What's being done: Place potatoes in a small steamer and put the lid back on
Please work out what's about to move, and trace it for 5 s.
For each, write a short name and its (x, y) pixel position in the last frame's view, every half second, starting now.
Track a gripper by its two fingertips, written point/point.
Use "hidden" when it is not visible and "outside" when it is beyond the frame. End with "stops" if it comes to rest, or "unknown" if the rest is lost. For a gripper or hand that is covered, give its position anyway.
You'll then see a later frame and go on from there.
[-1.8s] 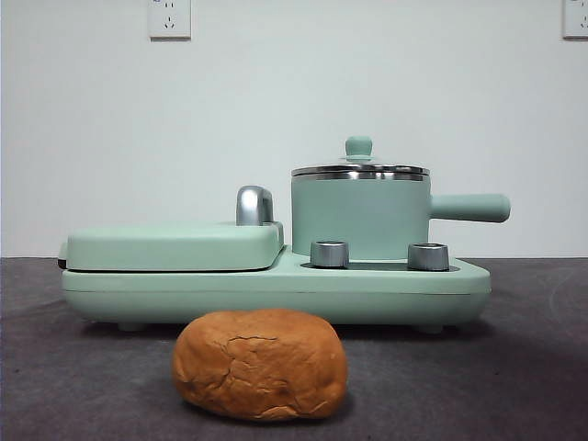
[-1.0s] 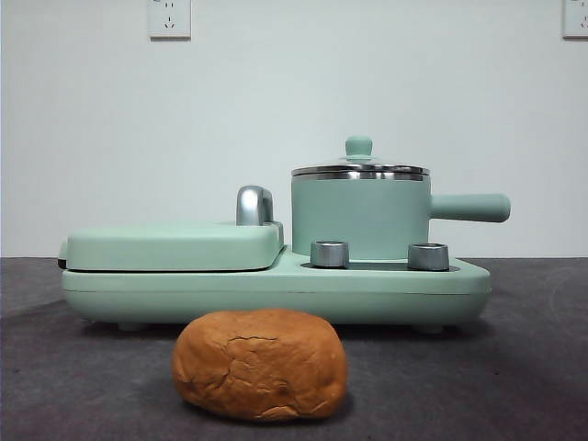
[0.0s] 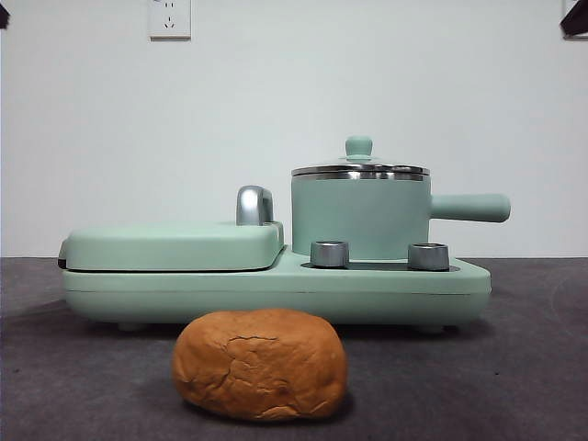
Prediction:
left gripper: (7, 20)/(0, 26) (30, 26)/(15, 31) (69, 29)/(46, 37) (145, 34)/(117, 47) (236, 56)/(205, 71) (314, 88)/(282, 101) (367, 120)/(336, 131) (375, 144)/(343, 152) (374, 146)/(347, 151) stops
right gripper: (561, 28)/(571, 32) (541, 42)/(562, 47) (523, 46)/(552, 53) (515, 36)/(546, 47) stops

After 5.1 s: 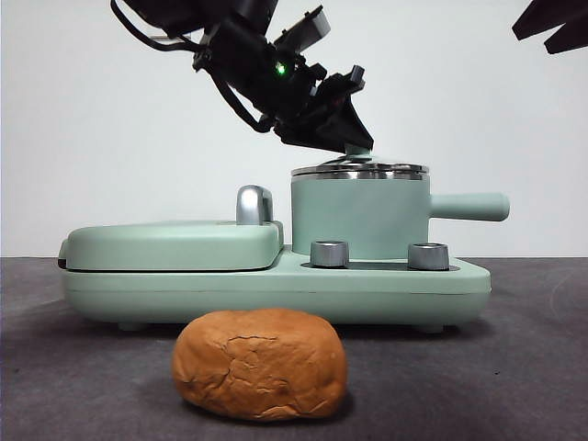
glass lid with green knob: (359, 161) (335, 114) (285, 93) (203, 88) (120, 79) (94, 49) stops
brown potato: (260, 365) (260, 365) (260, 365) (260, 365) (260, 365) (260, 365) (260, 365) (258, 367) (244, 225) (319, 74) (356, 43)
left gripper: (372, 144)/(347, 150) (348, 89)/(321, 95) (300, 62)/(269, 69) (222, 56)/(186, 61) (144, 40)/(103, 49) (116, 6)/(73, 14) stops
right gripper: (514, 34)/(547, 49) (514, 34)/(547, 49) (511, 32)/(542, 48) (492, 22)/(520, 42) (414, 62)/(441, 90) (316, 203)/(353, 206) (269, 318)/(314, 298) (257, 401)/(312, 366) (247, 216)/(317, 213) (319, 62)/(375, 62) (351, 34)/(396, 35)

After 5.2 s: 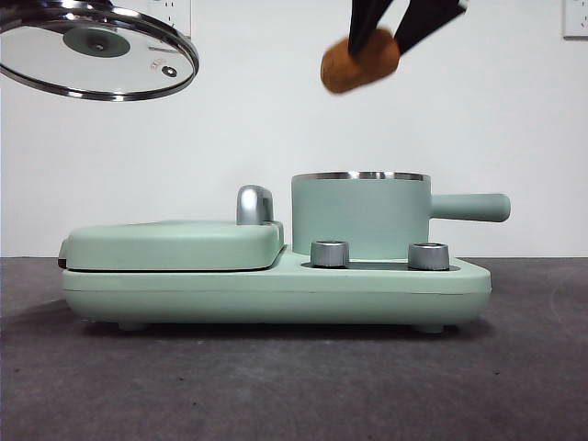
glass lid with green knob: (92, 50) (92, 50) (95, 48) (98, 46) (98, 46) (109, 45) (170, 43) (241, 81) (302, 116) (347, 131) (360, 140)
brown potato: (360, 61) (355, 141) (355, 175) (355, 191) hidden hidden hidden hidden hidden hidden hidden
left gripper: (114, 6)/(72, 14) (114, 6)/(72, 14) (117, 5)/(75, 13) (120, 4)/(79, 11) (120, 4)/(79, 11) (131, 3)/(90, 11) (190, 2)/(153, 9) (258, 44)/(225, 51) (316, 85)/(287, 92) (359, 105)/(333, 112) (372, 115)/(347, 121)
right gripper: (354, 53)/(396, 53) (349, 139)/(387, 134) (349, 174)/(383, 169) (349, 191)/(382, 186) (350, 167)/(394, 166) (402, 45)/(443, 55) (483, 8)/(524, 25) outside outside outside outside

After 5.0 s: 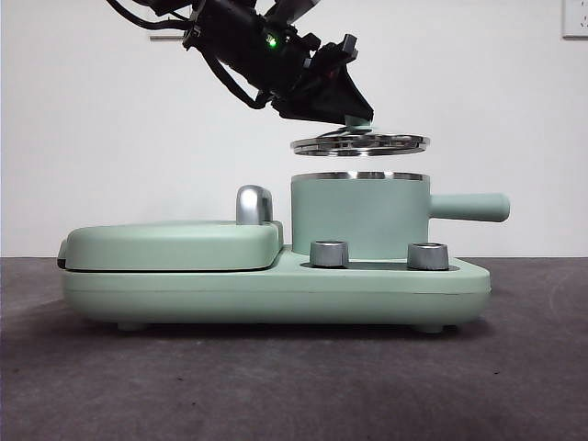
glass lid with green knob: (360, 141) (362, 156) (361, 162) stops
left gripper: (372, 116)/(347, 121) (375, 133)/(350, 138) (374, 142)/(349, 146) (374, 143)/(348, 148) (376, 144)/(347, 151) (363, 119)/(324, 135) (296, 57)/(258, 87) (205, 44)/(163, 81) (122, 46)/(75, 93) (68, 18)/(25, 69) (34, 24)/(24, 32)
right gripper: outside outside outside outside outside outside outside outside (538, 1)/(576, 19) (540, 5)/(577, 23) (552, 5)/(564, 12)

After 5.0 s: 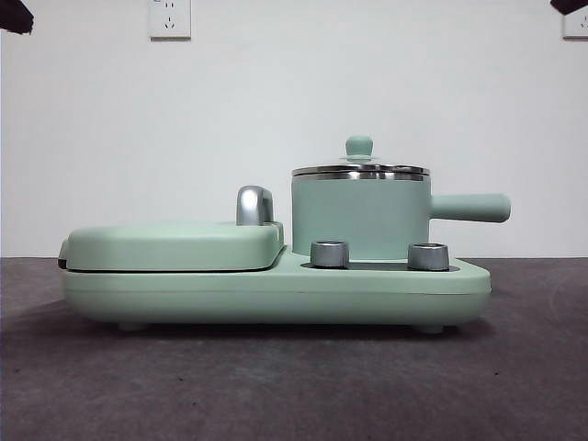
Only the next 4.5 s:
right gripper: (552, 5)/(563, 12) (554, 2)/(565, 9) (554, 2)/(565, 9) (554, 2)/(565, 9) (557, 2)/(568, 9) (571, 0)/(582, 6) outside outside outside outside

